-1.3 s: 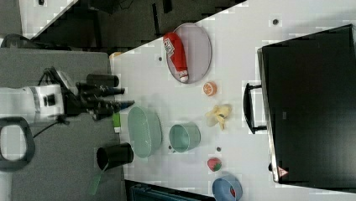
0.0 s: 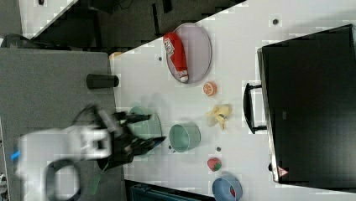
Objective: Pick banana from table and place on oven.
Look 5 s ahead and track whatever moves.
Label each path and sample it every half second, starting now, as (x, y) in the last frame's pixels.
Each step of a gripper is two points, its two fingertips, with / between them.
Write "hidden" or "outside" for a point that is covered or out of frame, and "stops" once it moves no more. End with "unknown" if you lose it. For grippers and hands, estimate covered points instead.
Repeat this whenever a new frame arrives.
yellow peeled plush banana: (219, 115) (219, 115) (219, 115) (218, 114) (202, 113) (167, 112) (141, 112) (202, 111) (263, 111) (282, 107) (293, 102)
black two-finger robot gripper: (151, 117)/(165, 138) (182, 113)/(195, 133) (210, 110)/(223, 127) (212, 114)/(222, 124) (196, 115)/(207, 122) (162, 115)/(176, 122) (135, 114)/(153, 122) (193, 114)/(212, 124) (252, 113)/(270, 127) (267, 110)/(285, 127) (274, 106)/(292, 127)

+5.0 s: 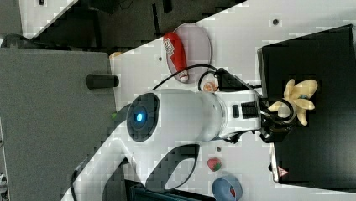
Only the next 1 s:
black two-finger robot gripper: (274, 106)/(293, 127) (196, 114)/(217, 136) (123, 122)/(147, 145)

